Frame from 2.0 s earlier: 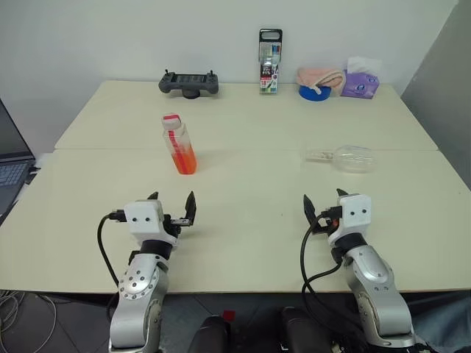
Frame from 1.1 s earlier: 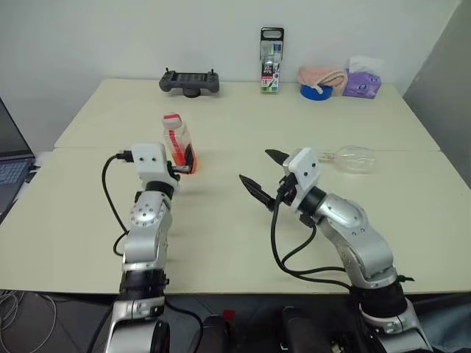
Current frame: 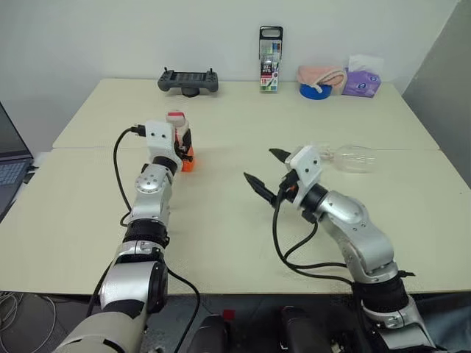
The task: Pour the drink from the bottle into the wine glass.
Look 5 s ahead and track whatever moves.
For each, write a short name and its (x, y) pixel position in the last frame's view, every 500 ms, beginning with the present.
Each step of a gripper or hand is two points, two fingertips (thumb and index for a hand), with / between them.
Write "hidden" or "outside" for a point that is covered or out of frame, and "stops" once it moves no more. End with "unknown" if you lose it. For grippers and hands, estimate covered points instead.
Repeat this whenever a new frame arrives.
clear bottle with orange drink: (181, 144) (251, 156) (268, 174) (269, 176) (294, 197) (280, 188) (280, 173) (277, 170) (278, 174) (279, 179) (280, 181)
white bottle cap with red stripe: (176, 118) (250, 131) (269, 146) (272, 151) (300, 171) (286, 160) (285, 147) (282, 147) (283, 150) (284, 153) (285, 153)
left gripper: (169, 130)/(189, 129) (241, 138)/(267, 149) (259, 154)/(281, 171) (261, 157)/(285, 173) (296, 175)/(313, 200) (280, 165)/(299, 185) (275, 153)/(293, 172) (273, 151)/(290, 170) (274, 155)/(292, 174) (277, 160)/(295, 178) (279, 161)/(297, 180)
right gripper: (244, 172)/(269, 149) (264, 135)/(288, 110) (251, 156)/(275, 132) (256, 152)/(269, 138) (290, 182)/(286, 157) (283, 168)/(287, 128) (272, 150)/(299, 130) (269, 143)/(295, 136) (272, 152)/(289, 138) (277, 166)/(284, 137) (278, 162)/(285, 129)

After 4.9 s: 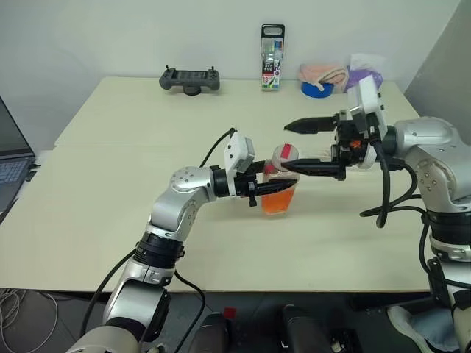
clear bottle with orange drink: (280, 182) (280, 177) (280, 173) (280, 175) (283, 182) (286, 190) (282, 190) (277, 181) (278, 176) stops
white bottle cap with red stripe: (286, 154) (285, 149) (285, 147) (286, 150) (289, 156) (293, 163) (289, 163) (283, 154) (282, 148) stops
left gripper: (279, 163)/(297, 181) (277, 157)/(295, 176) (276, 155)/(294, 174) (278, 157)/(295, 177) (283, 164)/(300, 184) (288, 170)/(304, 191) (284, 170)/(301, 190) (277, 160)/(295, 179) (274, 155)/(292, 174) stops
right gripper: (280, 164)/(283, 128) (268, 156)/(292, 134) (267, 146)/(296, 137) (272, 149)/(293, 141) (279, 161)/(290, 147) (286, 174)/(286, 153) (295, 183)/(287, 150) (287, 170)/(291, 138) (275, 158)/(299, 129) (266, 151)/(296, 128) (260, 142)/(292, 122)

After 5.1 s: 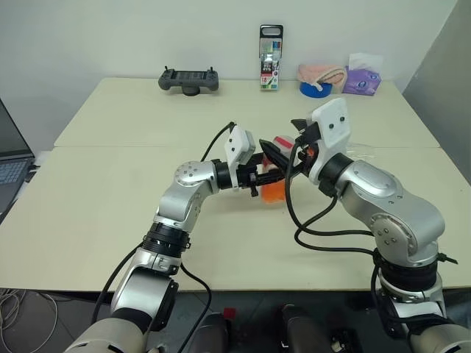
clear bottle with orange drink: (277, 172) (277, 173) (276, 174) (275, 174) (275, 174) (276, 175) (277, 178) (278, 182) (274, 171) (269, 161) (233, 152)
white bottle cap with red stripe: (283, 146) (283, 147) (282, 148) (281, 148) (282, 148) (284, 145) (288, 138) (292, 130) (375, 201) (380, 213) hidden
left gripper: (274, 152)/(291, 171) (274, 153)/(291, 171) (273, 153)/(290, 172) (271, 154)/(288, 172) (271, 154)/(289, 172) (272, 155)/(290, 173) (275, 158)/(293, 176) (277, 160)/(296, 178) (270, 152)/(291, 168) (263, 142)/(286, 156) (224, 138)/(250, 148)
right gripper: (259, 140)/(291, 121) (263, 146)/(295, 126) (260, 154)/(291, 135) (257, 151)/(289, 135) (262, 144)/(290, 133) (268, 144)/(285, 133) (272, 141)/(285, 125) (275, 138)/(284, 118) (366, 195)/(380, 193) (359, 196)/(392, 192) (320, 178)/(352, 168)

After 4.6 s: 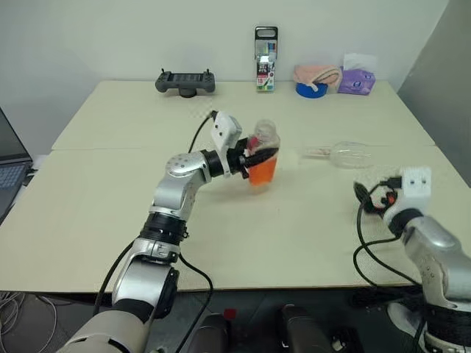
clear bottle with orange drink: (263, 153) (226, 151) (189, 150) (159, 149) (154, 150) (150, 151) (146, 153) stops
clear wine glass: (341, 158) (341, 158) (341, 158) (341, 158) (337, 156) (333, 154) (329, 153) (323, 142) (262, 140) (231, 149) (241, 160)
left gripper: (255, 135)/(279, 149) (216, 138)/(243, 148) (177, 142)/(206, 148) (144, 145)/(177, 149) (172, 158)/(201, 168) (200, 171)/(225, 188) (213, 180)/(236, 200) (209, 177)/(232, 197) (187, 194)/(211, 214) (174, 205)/(199, 223) (175, 200)/(202, 218)
right gripper: (355, 182)/(389, 177) (312, 177)/(343, 165) (269, 171)/(297, 154) (235, 165)/(261, 143) (265, 165)/(282, 141) (295, 164)/(303, 138) (307, 161)/(309, 139) (298, 155)/(300, 148) (253, 161)/(257, 156) (230, 171)/(236, 167) (238, 179)/(244, 176)
hand on the right: outside outside outside (445, 321)/(431, 324) outside outside outside (443, 313)/(425, 312) (442, 312)/(422, 311) (441, 311)/(419, 311) (440, 312)/(418, 311)

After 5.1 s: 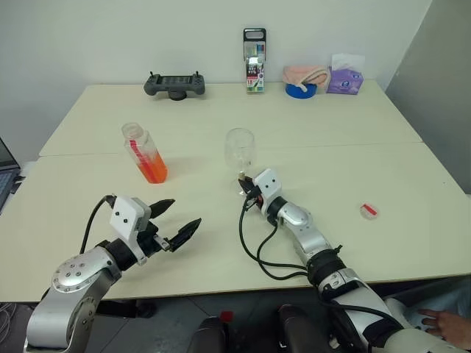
clear bottle with orange drink: (146, 153) (147, 152) (149, 152) (149, 152) (149, 151) (161, 142) (208, 99) (213, 108) (217, 111) (220, 105) (220, 99)
white bottle cap with red stripe: (370, 210) hidden hidden (373, 213) stops
clear wine glass: (241, 160) (242, 160) (244, 160) (246, 160) (246, 160) (247, 160) stops
left gripper: (175, 200)/(202, 218) (151, 196)/(182, 206) (127, 193)/(162, 193) (127, 158)/(162, 159) (136, 131)/(169, 131) (151, 124)/(175, 126) (206, 82)/(230, 91) (228, 91)/(233, 105) (242, 98)/(235, 115) (245, 96)/(237, 114) (247, 90)/(238, 109)
right gripper: (238, 179)/(244, 176) (263, 190)/(274, 173) (288, 200)/(303, 171) (293, 170)/(303, 131) (287, 171)/(296, 131) (288, 176)/(300, 137) (291, 190)/(311, 155) (293, 185)/(315, 153) (297, 177)/(323, 150) (301, 170)/(329, 147) (300, 172)/(328, 147)
hand on the right: (440, 312)/(418, 311) outside outside (447, 314)/(419, 314) stops

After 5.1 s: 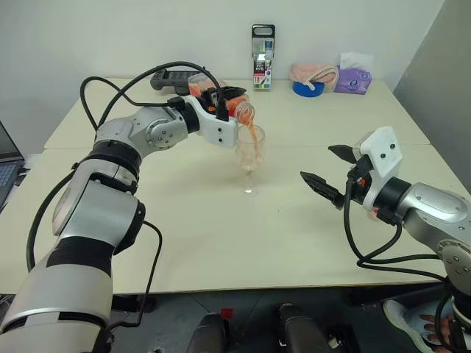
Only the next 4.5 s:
clear bottle with orange drink: (220, 98) (218, 96) (216, 94) (215, 91) (195, 93) (158, 117) (146, 149) stops
left gripper: (247, 90)/(238, 108) (245, 90)/(236, 108) (244, 88)/(235, 107) (242, 80)/(234, 99) (206, 76)/(212, 89) (145, 97)/(170, 98) (122, 129)/(153, 128) (114, 118)/(147, 123) (105, 108)/(141, 117) (100, 101)/(138, 113)
right gripper: (300, 172)/(328, 147) (300, 171)/(328, 147) (280, 185)/(304, 155) (280, 179)/(303, 149) (274, 167)/(298, 135) (260, 159)/(281, 124) (252, 165)/(269, 128) (262, 163)/(278, 127) (272, 160)/(288, 126) (278, 159)/(294, 125)

